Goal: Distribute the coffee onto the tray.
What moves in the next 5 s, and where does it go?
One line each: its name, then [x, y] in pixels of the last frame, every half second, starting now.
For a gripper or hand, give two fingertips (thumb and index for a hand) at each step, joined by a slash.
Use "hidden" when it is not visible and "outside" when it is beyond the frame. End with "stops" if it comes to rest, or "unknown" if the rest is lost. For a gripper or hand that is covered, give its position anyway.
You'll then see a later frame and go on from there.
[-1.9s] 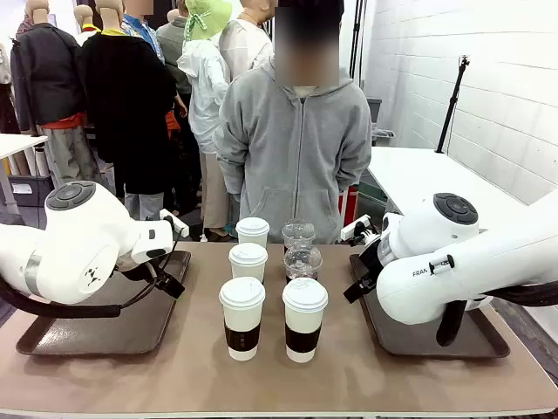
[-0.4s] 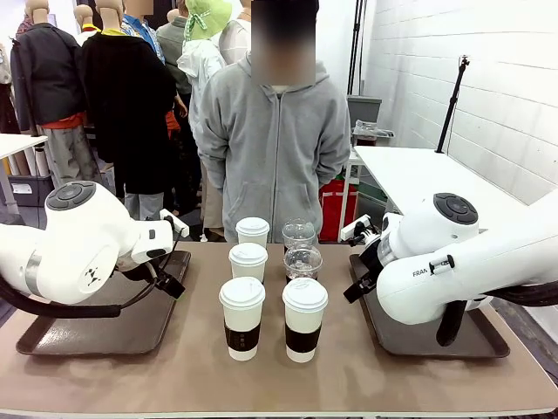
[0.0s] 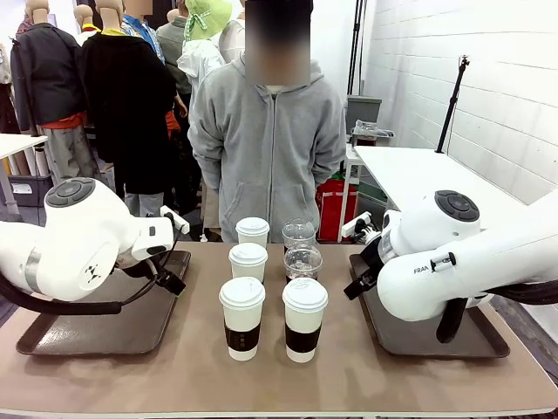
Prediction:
hand on the left: outside outside outside outside outside outside [229, 239]/[224, 244] [210, 222]/[203, 227] [192, 201]/[181, 207] [240, 212]/[221, 212] [263, 232]/[242, 243]
robot's left gripper: [181, 293]/[155, 275] [181, 269]/[155, 251] [181, 255]/[154, 236] [173, 239]/[149, 219] [162, 214]/[144, 195] [155, 210]/[138, 191] stops
robot's right gripper: [374, 277]/[349, 294] [378, 253]/[352, 270] [381, 241]/[354, 258] [383, 227]/[358, 242] [389, 220]/[368, 232] [391, 222]/[372, 232] stops

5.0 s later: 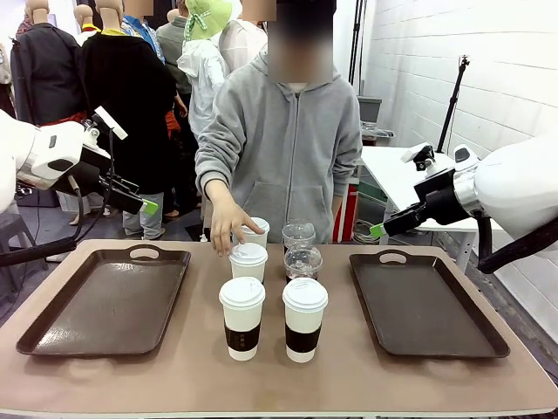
white lidded coffee cup with black sleeve: [248, 278] [248, 278] [248, 278] [222, 249] [178, 236] [134, 223] [102, 244] [74, 274] [60, 288] [55, 291] [55, 291]
hand on the left: [263, 232]/[242, 243] [266, 242]/[249, 254] [263, 245]/[250, 258] [238, 219]/[220, 226] [195, 208]/[176, 213] [152, 198]/[131, 200] [121, 220]/[90, 218] [96, 251]/[57, 241] [89, 257]/[44, 246] [105, 250]/[58, 243] [178, 250]/[153, 251]
robot's right gripper: [392, 221]/[373, 231] [392, 221]/[373, 231] [392, 221]/[373, 231] [392, 221]/[373, 231] [392, 221]/[373, 231] [392, 219]/[373, 230] [393, 183]/[374, 194] [380, 180]/[367, 192] [383, 188]/[370, 199] [381, 186]/[369, 197] [370, 188]/[366, 195]

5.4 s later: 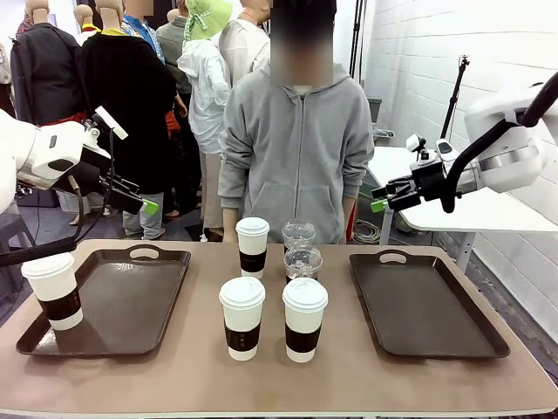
white lidded coffee cup with black sleeve: [252, 248] [252, 248] [252, 248] [252, 248] [252, 248] [252, 248] [252, 245] [251, 239] [224, 223] [180, 215] [121, 222]
hand on the left: [235, 250]/[228, 257] [237, 251]/[231, 258] [238, 250]/[232, 257] [235, 247]/[228, 255] [231, 238]/[224, 243] [248, 215]/[225, 223] [257, 207]/[233, 214] [262, 208]/[244, 214] [237, 195]/[218, 200] [195, 188]/[174, 192] [140, 195]/[118, 198]
robot's right gripper: [372, 196]/[372, 208] [368, 201]/[369, 215] [370, 202]/[370, 215] [366, 213]/[367, 229] [354, 231]/[354, 247] [331, 239]/[333, 255] [331, 238]/[333, 254] [331, 238]/[333, 254] [331, 239]/[333, 255] [329, 245]/[330, 261] [320, 246]/[321, 261]

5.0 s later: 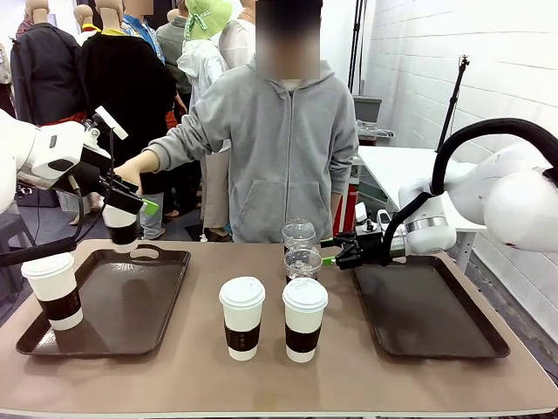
white lidded coffee cup with black sleeve: [121, 222] [96, 246] [75, 266] stops
clear plastic cup with amber drink: [298, 249] [298, 249] [298, 249] [298, 249] [299, 247] [299, 246] [323, 240] [353, 234] [383, 227] [392, 246] [391, 257]
hand on the left: [140, 195]/[118, 198] [116, 224]/[84, 220] [97, 246]/[58, 235] [99, 235]/[59, 222] [165, 240]/[140, 237] [230, 246]/[220, 252] [242, 247]/[235, 255] [240, 248]/[232, 255] [238, 248]/[230, 256] [233, 245]/[225, 253] [233, 241]/[225, 246]
robot's right gripper: [320, 246]/[321, 261] [314, 246]/[315, 262] [307, 244]/[308, 260] [301, 248]/[302, 263] [295, 248]/[295, 263] [295, 248]/[295, 257] [310, 224]/[311, 231] [350, 216]/[352, 223] [378, 231]/[382, 240] [387, 249]/[390, 260] [385, 260]/[388, 272]

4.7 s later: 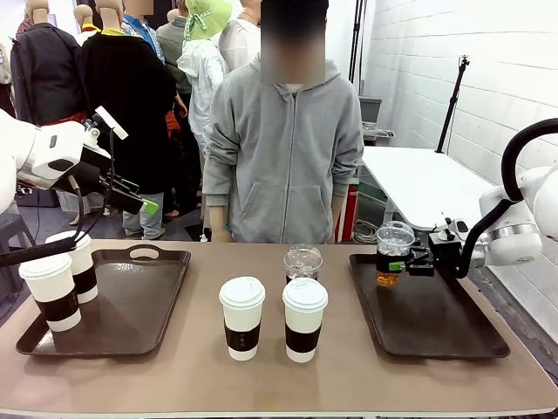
white lidded coffee cup with black sleeve: [242, 318] [242, 318] [242, 318] [243, 316] [244, 308] [241, 256] [204, 218] [133, 220] [98, 240] [94, 245] [94, 245]
hand on the left: [232, 244]/[224, 251] [234, 239]/[225, 243] [227, 221]/[217, 230] [255, 252]/[219, 263] [260, 265]/[236, 280] [253, 223]/[238, 233] [216, 190]/[192, 198] [148, 200]/[117, 194] [115, 220]/[81, 213] [128, 230]/[96, 223] [172, 238]/[149, 237]
robot's right gripper: [386, 254]/[390, 266] [384, 262]/[387, 273] [383, 262]/[386, 275] [390, 263]/[395, 281] [408, 265]/[413, 282] [413, 265]/[417, 281] [413, 265]/[417, 281] [413, 265]/[417, 281] [425, 256]/[428, 273] [441, 262]/[445, 280] [441, 261]/[449, 281]

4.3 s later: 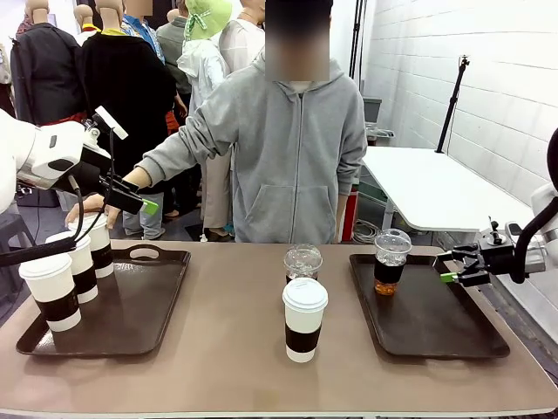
hand on the left: [111, 227]/[75, 218] [154, 235]/[128, 231] [198, 242]/[181, 244] [242, 250]/[235, 258] [240, 249]/[233, 257] [239, 249]/[231, 257] [235, 248]/[227, 256] stops
hand on the right: outside outside outside outside outside outside outside [328, 243]/[333, 250] [340, 220]/[346, 229] [351, 182]/[358, 195] [327, 194]/[340, 204]
robot's right gripper: [439, 261]/[442, 279] [441, 261]/[446, 280] [440, 259]/[449, 280] [430, 264]/[442, 286] [418, 272]/[432, 294] [409, 279]/[424, 301] [401, 283]/[411, 305] [394, 287]/[404, 310] [395, 286]/[405, 309] [393, 287]/[402, 310] [376, 290]/[385, 313]

